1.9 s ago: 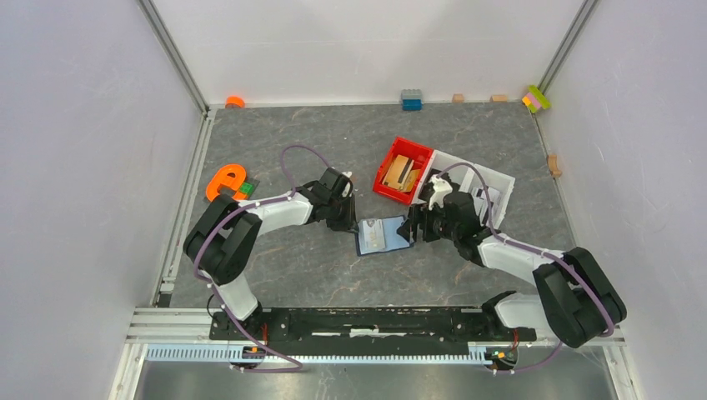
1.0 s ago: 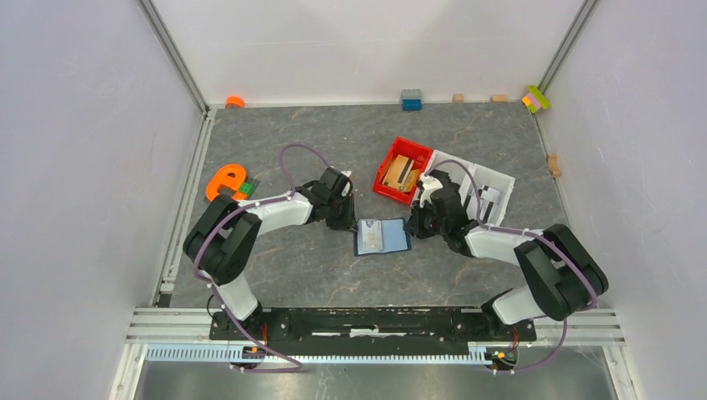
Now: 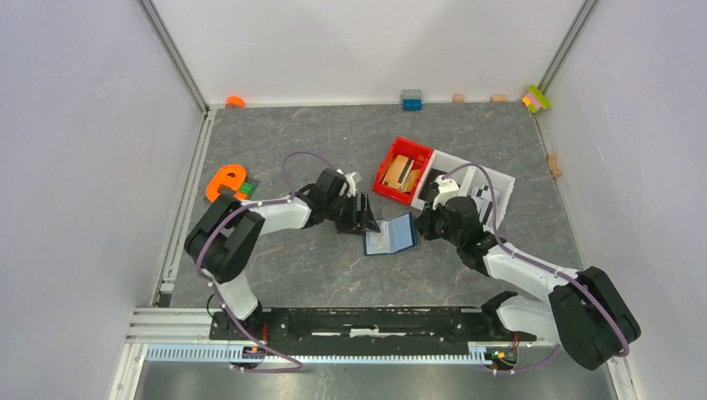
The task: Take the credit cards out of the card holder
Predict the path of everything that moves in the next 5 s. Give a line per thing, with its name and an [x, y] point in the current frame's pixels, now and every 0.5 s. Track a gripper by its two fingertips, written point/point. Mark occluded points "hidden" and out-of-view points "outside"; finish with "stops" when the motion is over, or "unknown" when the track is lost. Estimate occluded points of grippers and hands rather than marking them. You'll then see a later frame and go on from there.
white credit card: [380, 238] [390, 239] hidden hidden [378, 243] [378, 243] [378, 239] [381, 233] [382, 228] [384, 227] [391, 224]
robot's left gripper: [362, 233]/[378, 231] [373, 239]/[383, 236] [375, 235]/[379, 233] [369, 238]/[379, 234] [362, 232]/[375, 227] [371, 237]/[375, 235] [375, 231]/[375, 231] [376, 224]/[376, 224] [376, 219]/[376, 219] stops
robot's right gripper: [414, 221]/[415, 220] [413, 219]/[414, 219] [408, 222]/[409, 222] [408, 223]/[408, 223] [408, 223]/[409, 223] [408, 223]/[408, 223] [407, 222]/[420, 219] [393, 225]/[403, 217] [388, 228]/[393, 221] [388, 230]/[388, 228] [398, 225]/[398, 225]

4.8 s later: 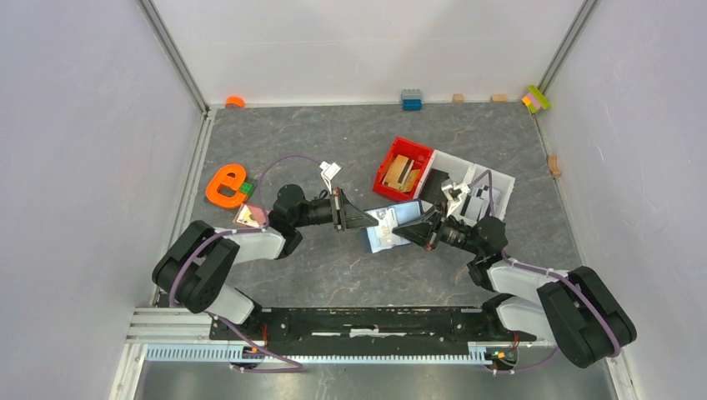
blue card holder: [394, 225] [375, 224] [367, 228] [368, 232] [369, 235] stops
white credit card: [387, 228] [402, 217] [443, 194] [467, 197] [482, 201] [484, 202] [484, 202] hidden [484, 202] stops
robot's left gripper: [377, 220]/[377, 220] [371, 217]/[371, 217] [365, 221]/[365, 221] [363, 223]/[363, 223] [361, 228]/[361, 228] [358, 228]/[360, 228] [341, 223]/[353, 222] [335, 226]/[335, 226] [333, 241]/[333, 241] [324, 226]/[324, 226] [325, 226]/[325, 226]
robot's right gripper: [393, 228]/[393, 228] [408, 219]/[408, 219] [441, 202]/[441, 202] [473, 202]/[473, 202] [482, 208]/[482, 208] [470, 196]/[490, 203] [426, 211]/[443, 207] [411, 220]/[426, 213] [380, 242]/[400, 223] [353, 254]/[372, 233] [347, 251]/[366, 232]

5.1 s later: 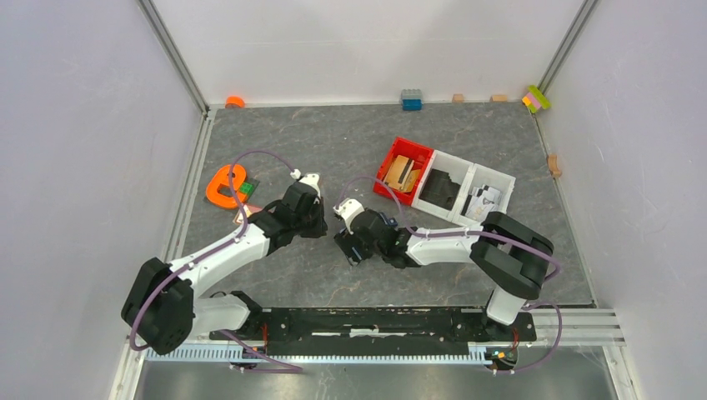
blue card holder: [368, 238] [365, 243] [367, 242] [372, 239] [375, 237] [378, 236] [378, 235] [381, 235] [382, 236] [377, 239] [365, 242]
robot's left gripper: [325, 227]/[325, 227] [327, 232]/[327, 232] [336, 240]/[336, 240] [341, 242]/[341, 242] [351, 242]/[351, 242] [359, 242]/[359, 242] [359, 244]/[360, 244] [359, 245]/[359, 245] [359, 246]/[360, 246] [361, 246]/[361, 246] [360, 238]/[361, 238]
robot's right gripper: [348, 249]/[365, 233] [354, 242]/[363, 234] [354, 249]/[373, 233] [385, 227]/[404, 219] [397, 232]/[410, 228] [392, 229]/[405, 225] [387, 232]/[399, 228] [390, 229]/[411, 222] [392, 229]/[411, 223] [384, 234]/[400, 228] [379, 238]/[395, 231]

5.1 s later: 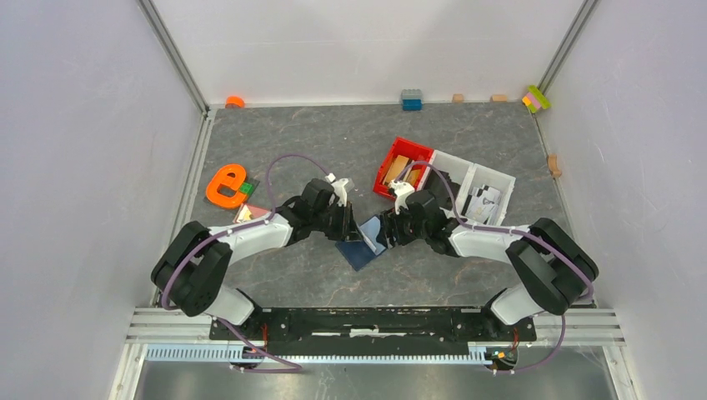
blue card holder: [363, 242] [362, 243] [362, 243] [369, 250] [378, 259] stops
robot's left gripper: [361, 237]/[362, 238] [336, 232]/[338, 232] [325, 238]/[331, 238] [342, 242]/[350, 243] [355, 250]/[360, 250] [357, 242]/[357, 242] [365, 242]/[365, 242] stops
robot's right gripper: [377, 239]/[393, 231] [378, 238]/[393, 230] [377, 239]/[393, 230] [377, 239]/[392, 230] [377, 240]/[396, 229] [391, 256]/[408, 250] [396, 270]/[396, 270] [386, 275]/[386, 275] [371, 251]/[375, 247] [368, 286]/[381, 255] [371, 286]/[379, 257]

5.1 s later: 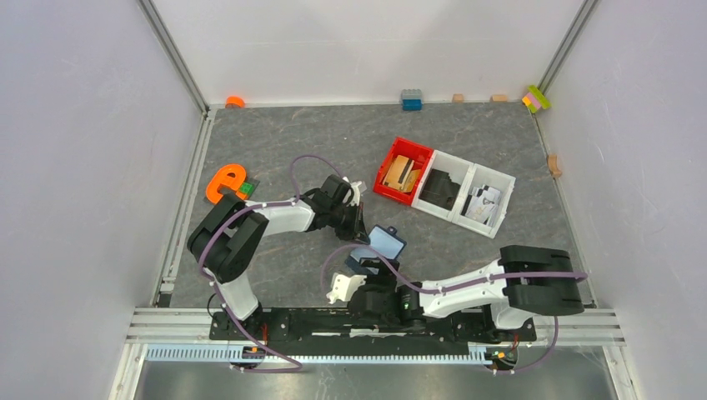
blue card holder: [376, 253] [378, 245] [379, 237] [377, 235] [375, 233] [374, 231] [374, 231] [372, 232] [371, 233] stops
robot's left gripper: [368, 242]/[368, 242] [369, 241]/[369, 241] [369, 241]/[369, 241] [362, 243]/[364, 243] [347, 233]/[350, 233] [346, 231]/[349, 231] [361, 233]/[361, 233] [367, 228]/[367, 228] stops
robot's right gripper: [372, 282]/[380, 255] [380, 270]/[387, 251] [391, 248]/[405, 233] [387, 245]/[400, 231] [379, 238]/[391, 226] [379, 226]/[391, 217] [380, 232]/[391, 223] [376, 235]/[387, 226] [377, 233]/[385, 226] [371, 243]/[371, 243] [367, 240]/[367, 240]

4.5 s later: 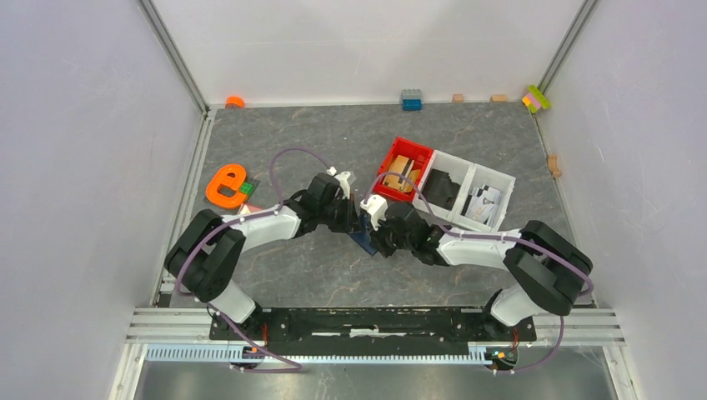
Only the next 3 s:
robot's left gripper: [362, 229]/[362, 229] [365, 228]/[365, 228] [330, 211]/[341, 212] [283, 207]/[312, 206] [253, 210]/[283, 206] [250, 202]/[278, 199] [249, 198]/[277, 196]
robot's right gripper: [370, 243]/[370, 243] [370, 240]/[370, 240] [404, 217]/[415, 211] [453, 204]/[488, 207] [476, 203]/[509, 208] [480, 187]/[513, 190] [479, 191]/[513, 194]

